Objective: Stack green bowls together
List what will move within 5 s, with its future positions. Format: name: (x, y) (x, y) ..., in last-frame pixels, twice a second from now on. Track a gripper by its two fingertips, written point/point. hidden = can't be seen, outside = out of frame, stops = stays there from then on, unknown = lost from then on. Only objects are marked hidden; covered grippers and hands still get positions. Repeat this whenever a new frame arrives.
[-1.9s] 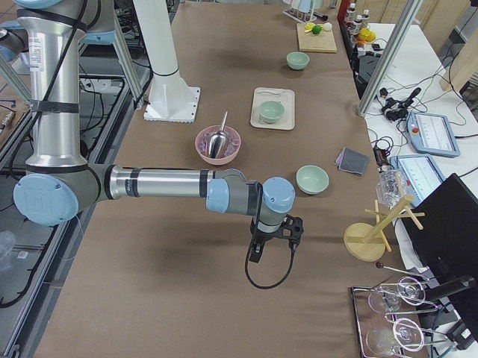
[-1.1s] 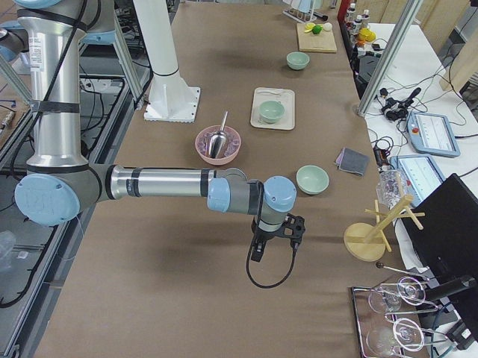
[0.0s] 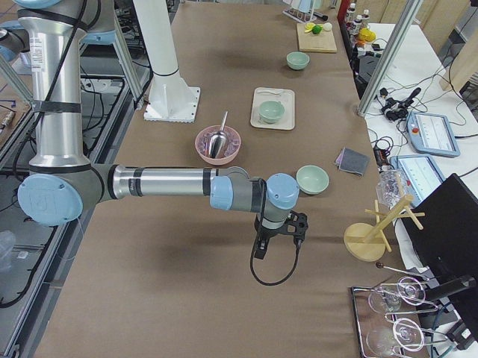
robot's left gripper: outside outside outside outside outside outside/(280, 0) (288, 14)/(286, 20) (290, 36)/(289, 42) (294, 44)/(293, 50) (293, 50)/(292, 56) (292, 53)/(291, 57)
robot's right gripper: (264, 228)/(259, 253) (266, 226)/(262, 251) (267, 226)/(262, 251) (269, 224)/(265, 249) (273, 220)/(269, 245) (288, 200)/(289, 224) (297, 175)/(302, 196) (296, 171)/(302, 191) (299, 167)/(305, 187) stops

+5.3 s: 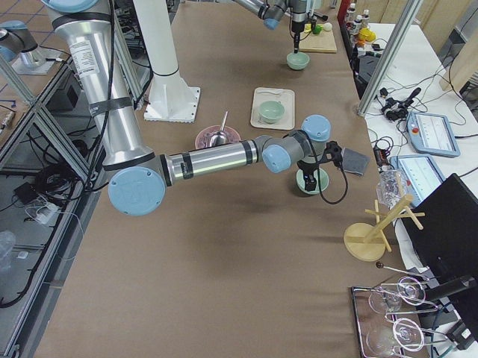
green bowl: (297, 60) (297, 60) (297, 60) (297, 61) (295, 62) (297, 61) (303, 59) (307, 58) (307, 58) (308, 59) (305, 65)
robot's left gripper: (294, 51)/(294, 53) (295, 50)/(295, 51) (295, 49)/(295, 52) (294, 50)/(294, 53) (294, 54)/(293, 55) (297, 51)/(297, 52) (302, 51)/(302, 51) (304, 51)/(304, 51) (304, 52)/(304, 52) (304, 52)/(304, 52) (303, 56)/(303, 56)
robot's right gripper: (302, 168)/(308, 188) (302, 169)/(307, 189) (302, 170)/(307, 190) (303, 171)/(308, 191) (303, 171)/(309, 192) (303, 172)/(308, 192) (302, 181)/(307, 202) (313, 177)/(320, 197) (324, 176)/(328, 196) (312, 178)/(315, 197) (307, 183)/(309, 202)

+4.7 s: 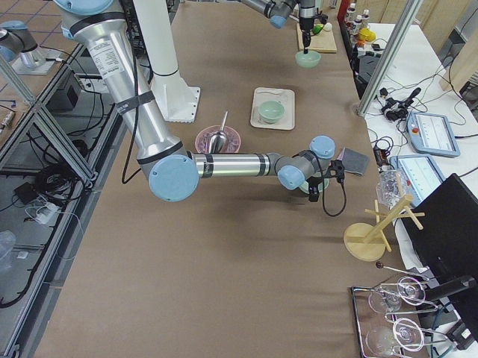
green bowl: (308, 59) (303, 68) (299, 77) (292, 85) (285, 91) (278, 97) (273, 100) (271, 104) (272, 108) stops
green bowl: (312, 180) (312, 180) (312, 180) hidden hidden hidden (316, 157) (316, 157) (316, 157) (318, 139) (319, 117)
robot's left gripper: (304, 52)/(304, 52) (301, 59)/(301, 59) (294, 71)/(294, 72) (291, 78)/(291, 78) (284, 84)/(284, 84) (274, 91)/(274, 91) (269, 94)/(269, 94) (269, 95)/(269, 95) (271, 97)/(271, 97) (272, 94)/(273, 96) (281, 80)/(284, 82)
robot's right gripper: (309, 180)/(312, 199) (307, 184)/(309, 203) (307, 186)/(309, 201) (309, 192)/(309, 194) (309, 189)/(309, 190) (316, 178)/(316, 178) (319, 173)/(319, 174) (320, 173)/(320, 174) (320, 173)/(320, 174) (321, 168)/(321, 169) (321, 134)/(321, 134)

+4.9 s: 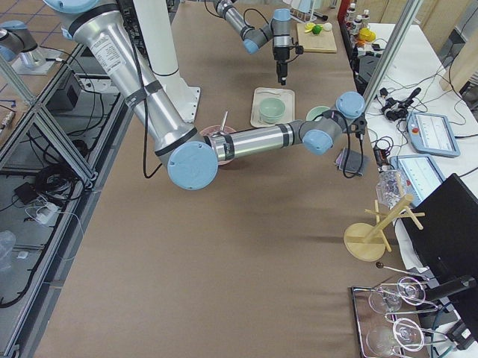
green bowl: (320, 119) (305, 109) (290, 100) (278, 93) (275, 95) (274, 99) (272, 103) (272, 105) stops
robot's left gripper: (279, 83)/(282, 85) (289, 61)/(294, 62) (291, 56)/(297, 57) (291, 56)/(297, 57) (291, 56)/(297, 58) (291, 56)/(297, 58) (291, 56)/(297, 57) (291, 56)/(297, 57) (297, 48)/(302, 49) (309, 12)/(309, 18) outside
robot's right gripper: (323, 138)/(323, 139) (302, 114)/(302, 115) (285, 108)/(285, 108) (280, 109)/(280, 109) (276, 109)/(276, 110) (275, 110)/(275, 111) (273, 108)/(274, 115) (278, 101)/(280, 118) (296, 104)/(297, 122) (312, 141)/(318, 159) (303, 191)/(313, 211)

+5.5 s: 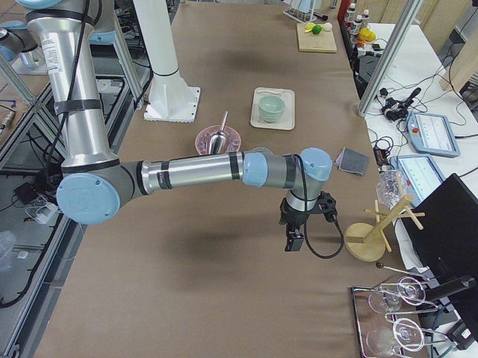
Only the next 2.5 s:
robot's right gripper: (283, 226)/(288, 250) (275, 238)/(278, 264) (268, 245)/(270, 272) (279, 227)/(277, 253) stops

